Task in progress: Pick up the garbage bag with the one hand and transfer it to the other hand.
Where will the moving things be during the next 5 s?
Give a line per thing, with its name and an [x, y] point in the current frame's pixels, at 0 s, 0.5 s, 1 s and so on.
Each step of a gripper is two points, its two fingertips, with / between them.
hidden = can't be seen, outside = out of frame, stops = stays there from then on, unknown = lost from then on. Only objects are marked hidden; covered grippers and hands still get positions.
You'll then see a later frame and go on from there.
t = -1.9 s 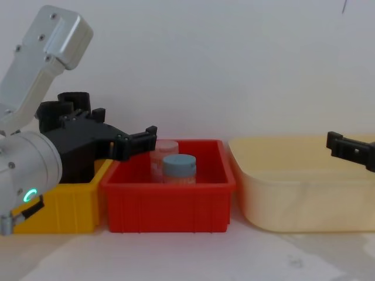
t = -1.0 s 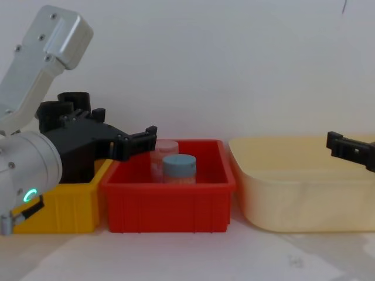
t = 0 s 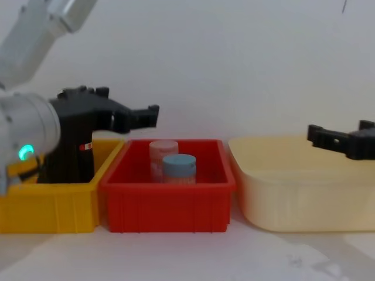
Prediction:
left gripper: [154, 117]/[104, 97] [92, 88]/[45, 70] [43, 88]/[13, 79] [31, 100]/[0, 93] [46, 117]/[3, 107] [61, 118]/[32, 111] [70, 120]/[42, 113] [72, 125]/[43, 115] [67, 125]/[49, 118] [60, 124]/[55, 120] [60, 124]/[55, 120]
right gripper: [311, 134]/[363, 128] [250, 114]/[285, 112] [212, 101]/[226, 100] [191, 101]/[198, 98] [187, 108]/[195, 105] [196, 109]/[203, 106] [201, 110]/[209, 107] [207, 108]/[214, 105] [202, 109]/[210, 106] [184, 118]/[192, 114] [168, 133]/[176, 129]

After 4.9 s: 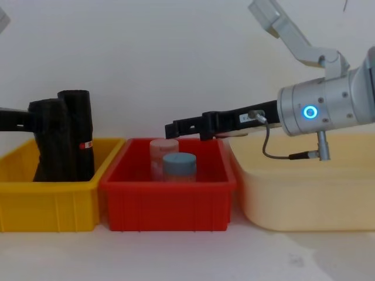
black garbage bag roll: [55, 155] [55, 155] [55, 155] [55, 155] [55, 155] [55, 155] [55, 155] [55, 153] [56, 115] [86, 76] [151, 61]
toothpick jar with blue lid: [180, 185] [180, 185] [180, 185] [180, 185] [180, 185] [180, 185] [180, 185] [180, 184] [182, 153] [212, 118] [270, 100]
left gripper: [60, 124]/[55, 120] [60, 124]/[55, 120] [60, 124]/[55, 120] [60, 124]/[55, 120] [60, 124]/[55, 120] [60, 124]/[55, 120] [60, 124]/[55, 120] [60, 121]/[55, 118] [65, 83]/[58, 80] [96, 41]/[87, 38] [160, 24]/[151, 23]
right gripper: [168, 131]/[176, 127] [166, 142]/[175, 139] [165, 151]/[174, 148] [164, 159]/[173, 156] [162, 164]/[172, 161] [162, 165]/[171, 161] [164, 165]/[169, 161] [165, 164]/[169, 160] [167, 133]/[171, 130] [197, 97]/[202, 94] [257, 78]/[260, 76]

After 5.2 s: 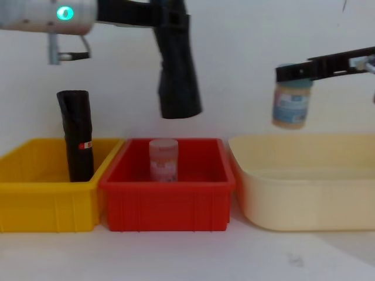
black garbage bag roll: [175, 60] [216, 67] [236, 72] [239, 73] stops
toothpick jar with blue lid: [292, 97] [308, 121] [302, 167] [295, 170] stops
left gripper: [186, 23]/[176, 23] [228, 33]/[218, 32] [250, 39]/[239, 39] [254, 40]/[243, 40] stops
right gripper: [279, 74]/[281, 73] [298, 84]/[302, 82] [303, 93]/[307, 93] [305, 95]/[309, 94] [305, 95]/[309, 95] [305, 96]/[309, 95] [295, 90]/[299, 90] [275, 85]/[286, 86] [264, 84]/[282, 82] [252, 82]/[278, 78] [242, 81]/[271, 76]

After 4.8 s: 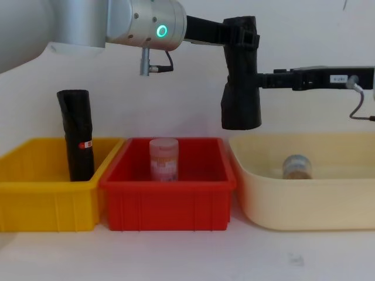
black garbage bag roll: [241, 74] [241, 74] [241, 74] [241, 74] [241, 74] [241, 74] [241, 74] [242, 74] [264, 69] [300, 91] [336, 134]
toothpick jar with blue lid: [297, 170] [297, 170] [299, 170] [297, 170] [297, 170] [297, 170] [297, 170] [297, 170] [297, 170] [293, 170] [287, 171]
left gripper: [256, 42]/[246, 41] [256, 42]/[246, 41] [256, 42]/[246, 41] [256, 42]/[246, 41] [256, 42]/[246, 41] [256, 42]/[246, 41] [257, 42]/[246, 41] [262, 41]/[243, 40] [267, 41]/[240, 39] stops
right gripper: [246, 81]/[275, 76] [237, 81]/[265, 77] [229, 83]/[258, 78] [224, 85]/[250, 80] [223, 86]/[245, 81] [224, 86]/[240, 81] [225, 86]/[235, 82] [226, 85]/[234, 83] [248, 80]/[255, 77] [275, 76]/[288, 73] [296, 77]/[319, 72]

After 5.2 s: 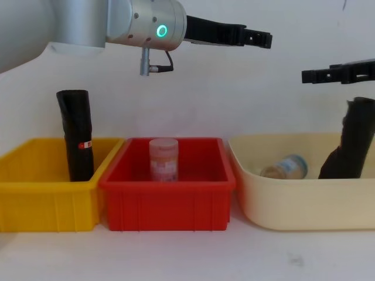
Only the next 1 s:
black garbage bag roll: [350, 151] [366, 181] [373, 184]

